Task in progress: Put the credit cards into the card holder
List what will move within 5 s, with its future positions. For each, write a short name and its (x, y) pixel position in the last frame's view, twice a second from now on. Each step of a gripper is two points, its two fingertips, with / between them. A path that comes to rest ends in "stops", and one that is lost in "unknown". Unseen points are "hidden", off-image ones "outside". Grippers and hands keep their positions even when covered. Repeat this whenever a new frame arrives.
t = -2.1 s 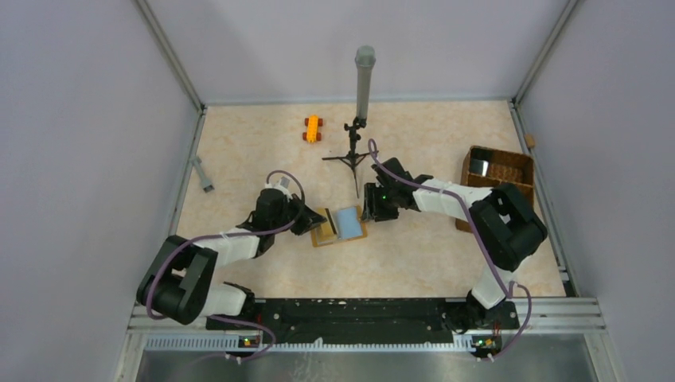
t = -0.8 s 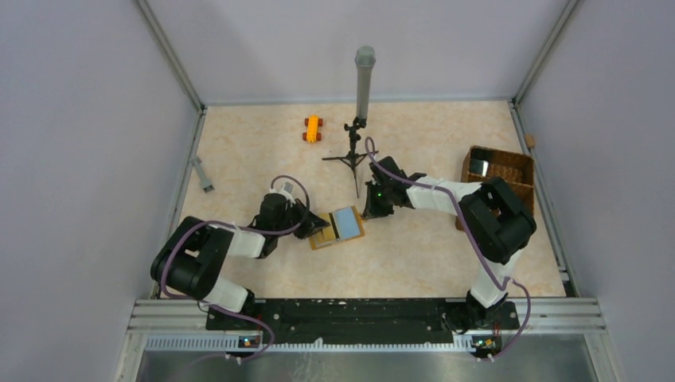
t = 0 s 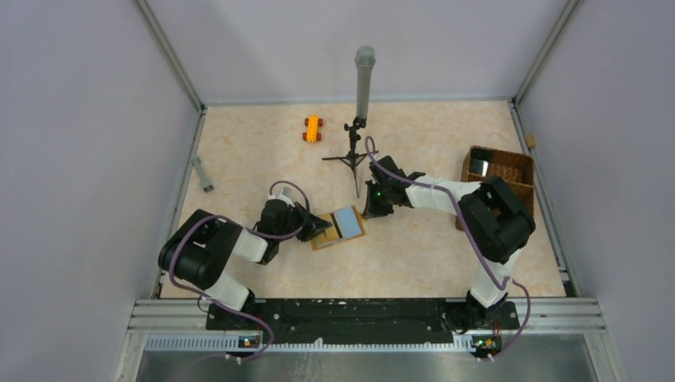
gold credit card: (330, 228) (332, 228) (333, 228) (334, 228) (337, 227) (342, 226) stops
robot's left gripper: (331, 223)/(331, 223) (333, 223)/(333, 223) (331, 224)/(335, 220) (322, 222)/(332, 215) (331, 223)/(340, 217) (337, 224)/(348, 217) (342, 223)/(360, 213) (324, 217)/(349, 208) (299, 236)/(318, 228) (304, 236)/(317, 230) (308, 236)/(319, 232)
robot's right gripper: (366, 216)/(366, 216) (366, 216)/(366, 216) (366, 216)/(366, 216) (366, 216)/(366, 216) (366, 216)/(366, 216) (366, 216)/(366, 216) (366, 215)/(366, 215) (370, 215)/(380, 215) (360, 221)/(363, 220) (359, 228)/(362, 228) (360, 230)/(360, 230)

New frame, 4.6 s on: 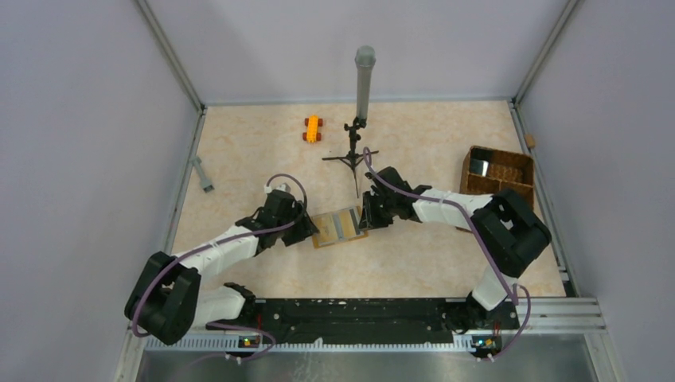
gold credit card: (347, 225) (346, 225) (342, 224) (339, 223) (332, 226) (326, 229) stops
robot's left gripper: (305, 236)/(318, 230) (309, 236)/(319, 231) (311, 236)/(320, 232) (311, 236)/(320, 232) (312, 236)/(321, 232) (292, 233)/(309, 223) (283, 225)/(305, 212) (251, 188)/(279, 180) (249, 193)/(278, 186) stops
robot's right gripper: (360, 228)/(362, 228) (359, 230)/(359, 230) (355, 229)/(355, 229) (348, 226)/(349, 226) (337, 226)/(338, 226) (322, 237)/(330, 234) (333, 221)/(348, 217) (444, 176)/(466, 182) (496, 188)/(518, 203) (487, 201)/(508, 216) (480, 200)/(501, 214)

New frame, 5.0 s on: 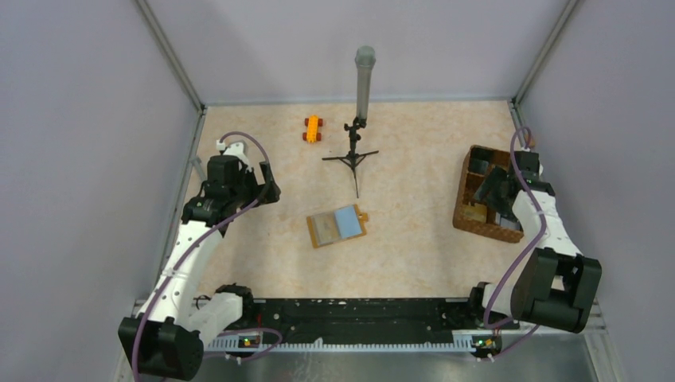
silver credit card with black stripe: (508, 219) (507, 219) (504, 219) (502, 219) (501, 218) (491, 211) (437, 178) (360, 229) (348, 239) (339, 224) (333, 206)
robot's left gripper: (249, 195)/(278, 189) (249, 196)/(278, 191) (250, 198)/(279, 192) (251, 199)/(280, 193) (251, 199)/(280, 193) (253, 199)/(282, 194) (272, 198)/(297, 197) (328, 215)/(340, 228) (346, 243)/(346, 243) (338, 221)/(338, 221) (336, 210)/(336, 210)
robot's right gripper: (480, 200)/(501, 214) (481, 202)/(500, 214) (487, 207)/(495, 212) (491, 210)/(494, 212) (498, 208)/(498, 208) (518, 188)/(518, 188) (445, 168)/(445, 168) (362, 218)/(362, 218) (350, 226)/(350, 225) (352, 213)/(364, 207) (336, 202)/(340, 201)

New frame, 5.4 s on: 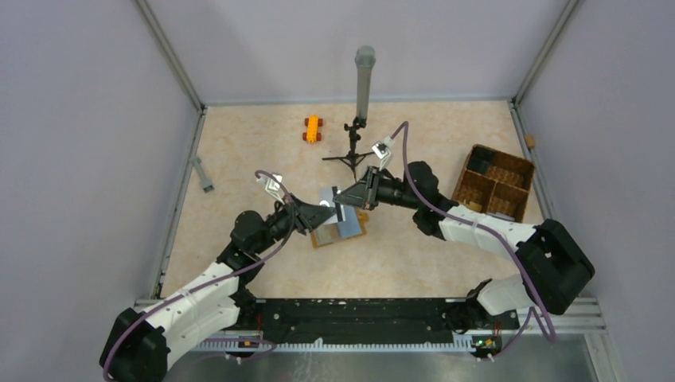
silver credit card with black stripe: (332, 205) (344, 211) (343, 216) (342, 219) (341, 221) (340, 223) (338, 225) (335, 226) (336, 228) (334, 231) (333, 234)
robot's left gripper: (335, 209)/(336, 209) (305, 228)/(321, 217) (304, 235)/(317, 227) (307, 232)/(318, 226) (308, 232)/(317, 226) (311, 230)/(316, 227) stops
robot's right gripper: (334, 199)/(334, 199) (346, 205)/(346, 205) (345, 212)/(345, 212) (343, 213)/(343, 213) (342, 216)/(342, 216) (342, 218)/(342, 218) (345, 220)/(345, 220) (337, 222)/(337, 222) (334, 222)/(344, 224) (334, 226)/(341, 227) (329, 223)/(337, 225)

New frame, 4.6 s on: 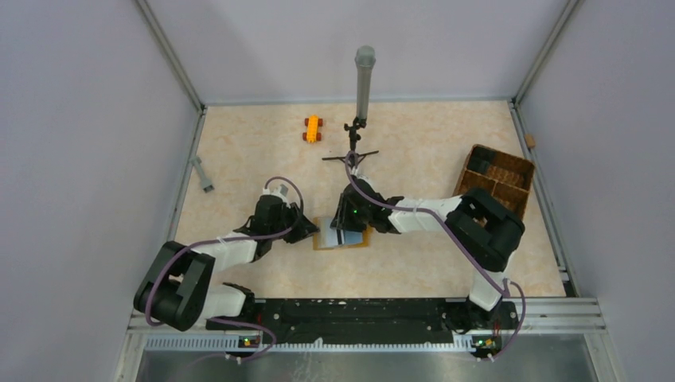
robot's left gripper: (315, 231)/(319, 229) (315, 234)/(318, 232) (310, 238)/(316, 233) (308, 239)/(316, 234) (309, 240)/(315, 236) (310, 240)/(315, 237) (308, 240)/(317, 234) (280, 225)/(303, 213) (244, 192)/(274, 185) (243, 201)/(273, 195) (244, 201)/(274, 195)
robot's right gripper: (332, 226)/(339, 227) (327, 223)/(336, 225) (327, 225)/(340, 227) (334, 232)/(343, 233) (336, 238)/(342, 238) (329, 240)/(334, 240) (325, 238)/(336, 237) (377, 184)/(398, 187) (459, 146)/(478, 161) (486, 136)/(492, 155) (484, 135)/(487, 156)

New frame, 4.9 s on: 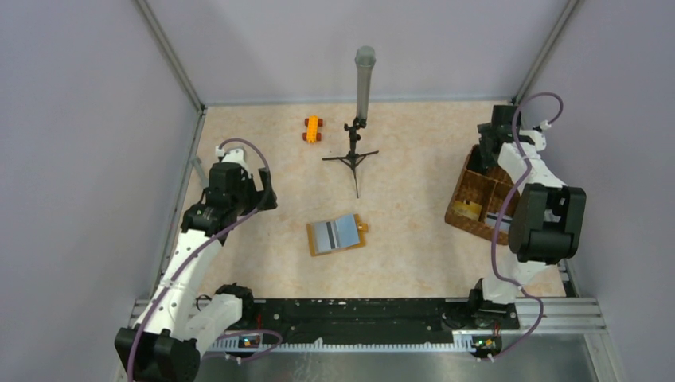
robot's left gripper: (243, 201)/(274, 195) (244, 201)/(274, 196) (244, 201)/(274, 196) (244, 201)/(274, 196) (244, 201)/(275, 196) (244, 202)/(275, 196) (244, 201)/(274, 196) (244, 201)/(275, 196) (247, 201)/(278, 197) (260, 201)/(288, 200) (290, 200)/(311, 202)
robot's right gripper: (484, 134)/(487, 156) (480, 145)/(482, 165) (483, 146)/(484, 156) (486, 145)/(488, 157) (486, 148)/(487, 152) (488, 146)/(488, 150) (492, 144)/(492, 146) (495, 141)/(495, 142) (496, 148)/(496, 148) (504, 152)/(504, 152) (481, 158)/(481, 158)

